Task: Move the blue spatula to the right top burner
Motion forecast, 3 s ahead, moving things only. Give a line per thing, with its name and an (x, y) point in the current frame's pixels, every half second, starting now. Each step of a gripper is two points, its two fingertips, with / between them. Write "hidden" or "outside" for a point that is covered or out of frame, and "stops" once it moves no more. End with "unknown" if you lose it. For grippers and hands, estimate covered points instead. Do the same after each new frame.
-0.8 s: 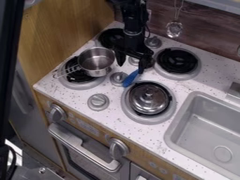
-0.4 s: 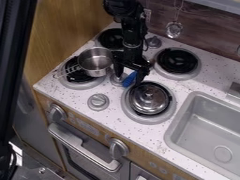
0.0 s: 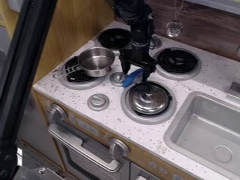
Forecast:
blue-handled spatula: (138, 73) (138, 73) (144, 74) (168, 68) (174, 63) (174, 61) (174, 59)
steel pot lid: (149, 99) (149, 99) (151, 100) (155, 101) stops
black robot gripper: (125, 74)/(144, 82) (130, 76)/(141, 81) (139, 76)/(147, 80) (163, 70)/(170, 73) (169, 67)/(179, 71) (167, 65)/(182, 71) (166, 64)/(183, 71)

